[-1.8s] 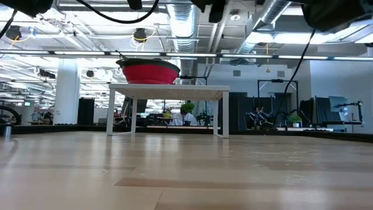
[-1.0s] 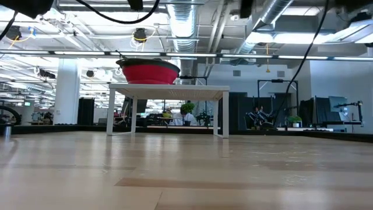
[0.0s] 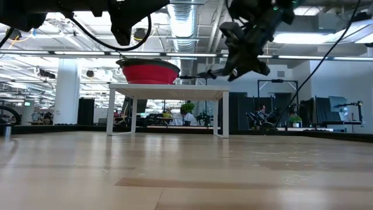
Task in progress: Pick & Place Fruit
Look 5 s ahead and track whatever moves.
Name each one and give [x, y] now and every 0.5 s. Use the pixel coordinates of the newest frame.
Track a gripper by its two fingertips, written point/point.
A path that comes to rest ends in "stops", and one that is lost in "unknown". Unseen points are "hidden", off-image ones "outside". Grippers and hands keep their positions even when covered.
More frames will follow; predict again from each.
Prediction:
small black utensil: [209, 73] [209, 77] [209, 81] stops
robot's left gripper: outside outside outside outside outside outside [167, 0]/outside [167, 3]/outside [141, 6]/outside [103, 21]/[103, 21] [90, 49]/[90, 48]
robot's right gripper: [223, 75]/[227, 79] [211, 80]/[216, 82] [204, 81]/[210, 84] [208, 72]/[213, 75] [249, 41]/[251, 43] outside outside [301, 13]/[295, 20] [293, 48]/[288, 53] [295, 49]/[290, 54] [297, 48]/[291, 53]

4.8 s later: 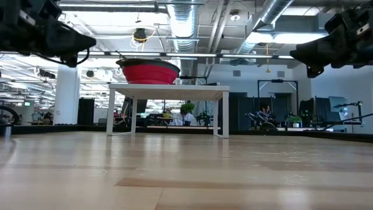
robot's left gripper: [95, 42]/[95, 42] [91, 53]/[91, 53] [92, 59]/[91, 59] [101, 59]/[100, 59] [98, 35]/[98, 35] [101, 40]/[101, 39] [81, 47]/[81, 46] [81, 44]/[81, 44] [82, 53]/[82, 53] stops
robot's right gripper: [296, 49]/[290, 54] [292, 54]/[291, 54] [291, 55]/[291, 55] [293, 54]/[293, 54] [294, 53]/[294, 53] [295, 54]/[295, 54] [295, 54]/[295, 54] [294, 54]/[294, 54] [298, 50]/[298, 50] [301, 48]/[301, 48] [301, 49]/[301, 49]

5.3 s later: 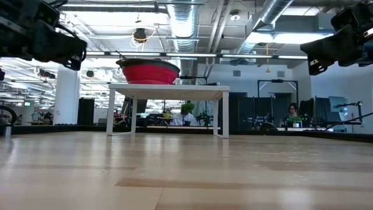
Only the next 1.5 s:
robot's left gripper: [86, 46]/[86, 46] [90, 44]/[89, 43] [91, 41]/[90, 41] [91, 40]/[90, 39]

